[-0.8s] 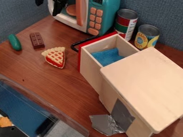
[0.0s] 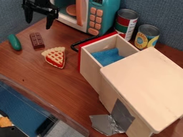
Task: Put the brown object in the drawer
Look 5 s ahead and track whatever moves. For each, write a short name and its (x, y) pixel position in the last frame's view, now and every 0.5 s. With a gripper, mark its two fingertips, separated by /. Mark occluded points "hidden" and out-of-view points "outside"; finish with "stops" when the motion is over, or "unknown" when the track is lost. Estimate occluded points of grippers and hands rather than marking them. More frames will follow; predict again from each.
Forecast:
brown chocolate bar: (37, 40) (37, 40) (37, 40) (37, 40) (36, 40) (34, 42) (40, 49) (63, 45) (87, 41) (105, 40) (104, 47)
black robot gripper: (29, 23)/(47, 29) (28, 28)/(47, 31) (27, 33)/(46, 34) (26, 38)/(45, 36) (27, 40)/(43, 38) (27, 42)/(40, 42) (34, 47)/(48, 49) (58, 42)/(72, 46) (81, 38)/(97, 43) (97, 34)/(114, 40) (81, 34)/(100, 40)

